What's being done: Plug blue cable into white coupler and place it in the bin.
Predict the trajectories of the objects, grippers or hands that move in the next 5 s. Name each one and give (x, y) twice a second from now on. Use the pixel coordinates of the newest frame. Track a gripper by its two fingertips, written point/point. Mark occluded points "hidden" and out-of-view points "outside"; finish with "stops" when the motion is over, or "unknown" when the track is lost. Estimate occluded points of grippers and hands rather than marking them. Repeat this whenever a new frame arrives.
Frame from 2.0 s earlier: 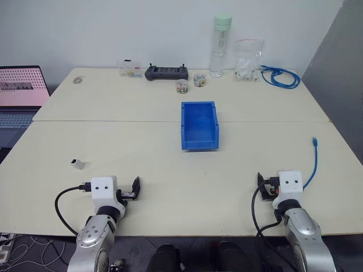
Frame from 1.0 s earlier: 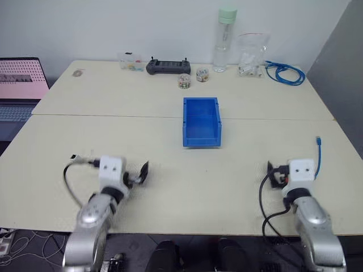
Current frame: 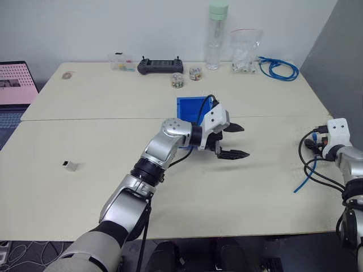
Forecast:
short blue network cable: (313, 165) (320, 167) (297, 185) (265, 186) (242, 188) (222, 190) (222, 189) (220, 190) (220, 193) (225, 192) (260, 178)
white coupler: (69, 165) (75, 162) (62, 171) (67, 167) (71, 164) (71, 164) (73, 163) (72, 163) (73, 164) (74, 163) (68, 165)
left gripper: (250, 155)/(245, 130) (250, 155)/(244, 131) (199, 186)/(196, 160) (183, 202)/(176, 175) (175, 202)/(164, 177) (169, 202)/(162, 176) (179, 199)/(179, 173) (180, 198)/(180, 179) (179, 194)/(179, 189) (184, 194)/(184, 189) (202, 192)/(200, 189)
right gripper: (304, 142)/(327, 140) (315, 143)/(319, 142) (267, 156)/(268, 154) (237, 168)/(237, 160) (221, 184)/(221, 170) (217, 205)/(216, 182) (221, 201)/(229, 181) (222, 202)/(231, 182) (221, 201)/(231, 181) (225, 204)/(234, 181) (221, 205)/(225, 189)

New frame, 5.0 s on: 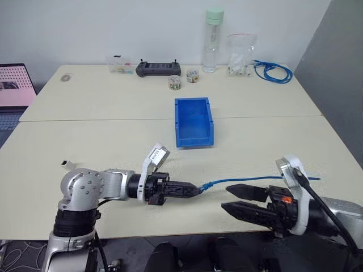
short blue network cable: (260, 178) (272, 171) (277, 173) (275, 172) (273, 160) (265, 142) (259, 137) (260, 137) (261, 138) (272, 131) (266, 135)
white coupler: (68, 165) (70, 165) (70, 164) (70, 164) (69, 165) (74, 161) (77, 159) (78, 159) (80, 158) (105, 147) (172, 174)
left gripper: (202, 192)/(200, 189) (207, 196)/(204, 194) (209, 200)/(207, 197) (211, 202)/(208, 199) (197, 215)/(192, 203) (148, 173)/(129, 173) (96, 153)/(76, 173) (84, 153)/(68, 171) (84, 155)/(76, 163) (109, 146)/(100, 148) (177, 179)/(174, 172)
right gripper: (221, 205)/(225, 189) (207, 203)/(214, 192) (205, 198)/(207, 193) (206, 195)/(208, 192) (210, 181)/(211, 178) (208, 166)/(209, 164) (205, 163)/(206, 161) (206, 165)/(208, 163) (206, 166)/(208, 164) (212, 156)/(213, 153) (207, 161)/(209, 158)

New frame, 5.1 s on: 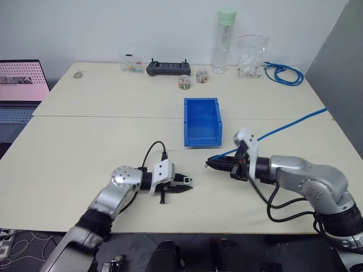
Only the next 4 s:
short blue network cable: (264, 137) (244, 148) (234, 154) (230, 152) (222, 150) (213, 149) (215, 154) (232, 125) (236, 83)
white coupler: (187, 181) (189, 182) (189, 184) (189, 185) (189, 186) (189, 188) (189, 188) (193, 165) (197, 123)
left gripper: (193, 188)/(192, 178) (196, 190)/(195, 181) (196, 192)/(194, 182) (196, 193)/(193, 183) (196, 193)/(193, 184) (195, 194)/(193, 185) (194, 195)/(191, 185) (193, 186)/(183, 169) (183, 165)/(159, 159)
right gripper: (205, 163)/(208, 159) (193, 177)/(195, 171) (189, 183)/(191, 178) (188, 183)/(189, 178) (187, 184)/(188, 179) (186, 186)/(187, 180) (186, 184)/(186, 179) (192, 157)/(194, 153) (197, 116)/(199, 112)

